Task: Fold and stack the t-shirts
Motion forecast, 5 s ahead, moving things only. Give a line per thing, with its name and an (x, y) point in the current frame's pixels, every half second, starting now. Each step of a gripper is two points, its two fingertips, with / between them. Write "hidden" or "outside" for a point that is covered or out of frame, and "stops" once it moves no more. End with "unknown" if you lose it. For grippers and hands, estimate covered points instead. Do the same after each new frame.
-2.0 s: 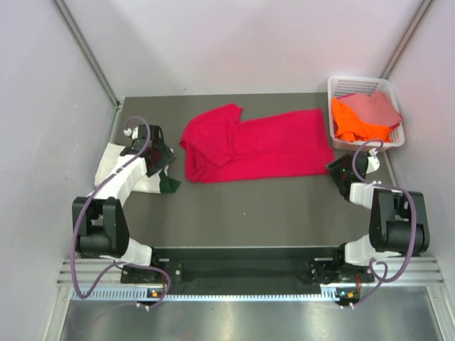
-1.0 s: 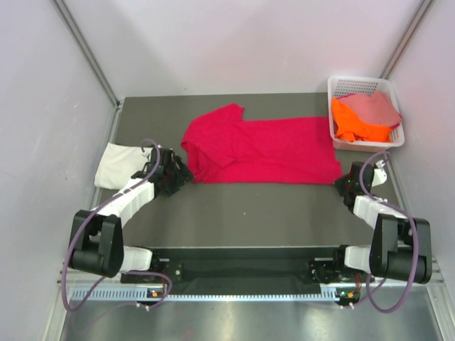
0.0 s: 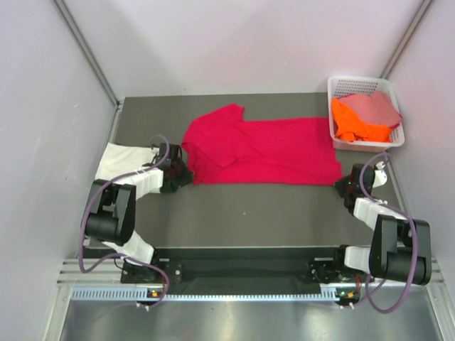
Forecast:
robot's left gripper: (193, 179)/(193, 179) (164, 177)/(170, 171) (186, 184)/(197, 176) (196, 185)/(204, 176) (190, 185)/(198, 176) (173, 180)/(177, 173) (174, 181)/(180, 173) (189, 184)/(193, 179) (169, 176)/(170, 175) (180, 179)/(183, 174) (187, 178)/(190, 174)

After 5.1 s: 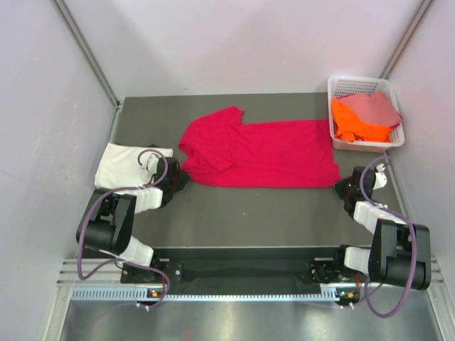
red t-shirt: (256, 153) (257, 151) (256, 141) (255, 152) (254, 162) (253, 168) (253, 170) (253, 170) (253, 175) stops
robot's left gripper: (188, 177)/(190, 175) (186, 172)/(186, 172) (178, 149)/(178, 149) (180, 174)/(180, 174) (181, 188)/(181, 188) (178, 166)/(178, 166) (179, 198)/(179, 198) (176, 194)/(176, 194) (166, 214)/(182, 198) (164, 171)/(184, 158) (187, 122)/(204, 115)
robot's right gripper: (337, 184)/(337, 184) (338, 181)/(338, 181) (346, 163)/(346, 163) (342, 182)/(342, 182) (340, 191)/(340, 191) (345, 172)/(345, 172) (340, 204)/(340, 204) (343, 203)/(343, 203) (348, 196)/(357, 210) (351, 159)/(365, 169) (315, 133)/(326, 136)

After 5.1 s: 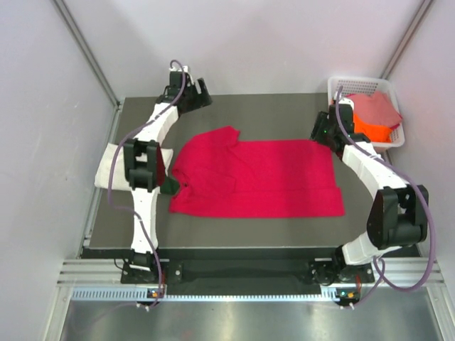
robot's left gripper: (195, 107)/(211, 101) (211, 126)/(223, 123) (219, 133)/(219, 133) (204, 131)/(204, 131) (199, 130)/(199, 130) (199, 130)/(199, 130) (202, 130)/(202, 130) (204, 130)/(204, 130) (202, 130)/(202, 130) (203, 133)/(203, 133) (202, 135)/(202, 135)
robot's right gripper: (312, 134)/(323, 137) (310, 135)/(321, 137) (309, 136)/(319, 139) (301, 127)/(310, 128) (300, 121)/(309, 122) (305, 130)/(314, 132) (307, 127)/(316, 129) (313, 129)/(313, 129) (315, 126)/(315, 126) (316, 131)/(316, 131) (319, 129)/(319, 129)

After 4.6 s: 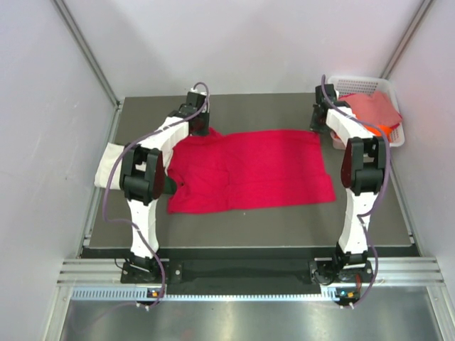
red t-shirt: (249, 171) (249, 172) (251, 176) (251, 181) (252, 183) stops
robot's left gripper: (204, 134)/(204, 134) (200, 136)/(200, 136) (204, 143)/(204, 143) (199, 155)/(199, 155) (201, 164)/(201, 164) (204, 181)/(204, 181) (190, 185)/(203, 184) (185, 176)/(196, 173) (180, 183)/(190, 179) (184, 182)/(193, 179) (175, 185)/(182, 182)
robot's right gripper: (316, 132)/(316, 132) (320, 132)/(320, 132) (324, 137)/(324, 137) (328, 145)/(328, 145) (329, 150)/(329, 150) (330, 164)/(331, 165) (325, 163)/(337, 169) (316, 170)/(320, 171) (326, 170)/(331, 173) (262, 170)/(269, 171) (214, 184)/(221, 183)

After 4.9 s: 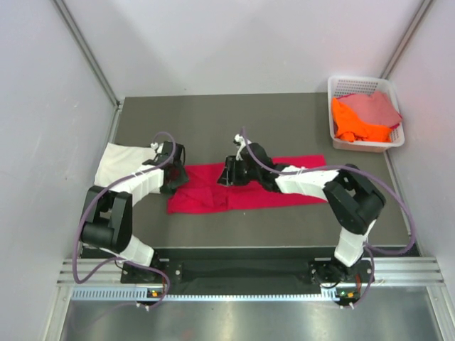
robot's left gripper: (178, 185)/(185, 182) (172, 186)/(179, 183) (172, 186)/(178, 183) (171, 186)/(177, 182) (169, 182)/(176, 179) (169, 183)/(180, 178) (178, 200)/(193, 193) (180, 215)/(193, 203) (181, 215)/(195, 202) (187, 205)/(200, 193) (192, 195)/(205, 184)
robot's right gripper: (218, 182)/(225, 181) (204, 191)/(211, 191) (202, 195)/(208, 195) (190, 223)/(195, 221) (193, 215)/(200, 210) (240, 176)/(248, 174) (290, 181)/(306, 184) (306, 181)/(328, 188) (304, 183)/(326, 190) (304, 185)/(323, 192) (302, 187)/(321, 194)

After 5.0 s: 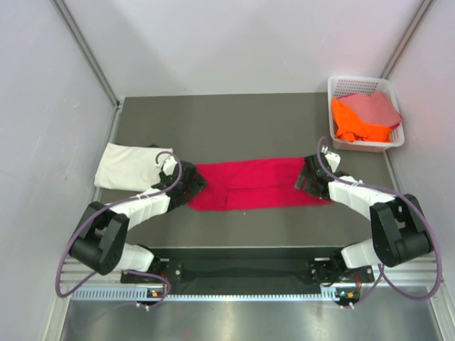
red t-shirt: (253, 185) (252, 185) (252, 186) (257, 188) (253, 183) (244, 178) (234, 176) stops
robot's left gripper: (192, 194)/(205, 183) (191, 192)/(204, 182) (186, 198)/(200, 187) (194, 186)/(204, 178) (205, 166)/(214, 160) (213, 133)/(220, 129) (216, 121)/(221, 117) (204, 116)/(213, 107) (193, 126)/(204, 117) (197, 135)/(208, 127) (209, 133)/(214, 129)
robot's right gripper: (302, 188)/(321, 195) (301, 191)/(321, 198) (302, 193)/(321, 200) (293, 205)/(312, 208) (271, 218)/(290, 217) (215, 226)/(233, 223) (194, 223)/(212, 218) (237, 163)/(253, 164) (259, 137)/(273, 144) (251, 138)/(260, 144) (249, 144)/(254, 147)

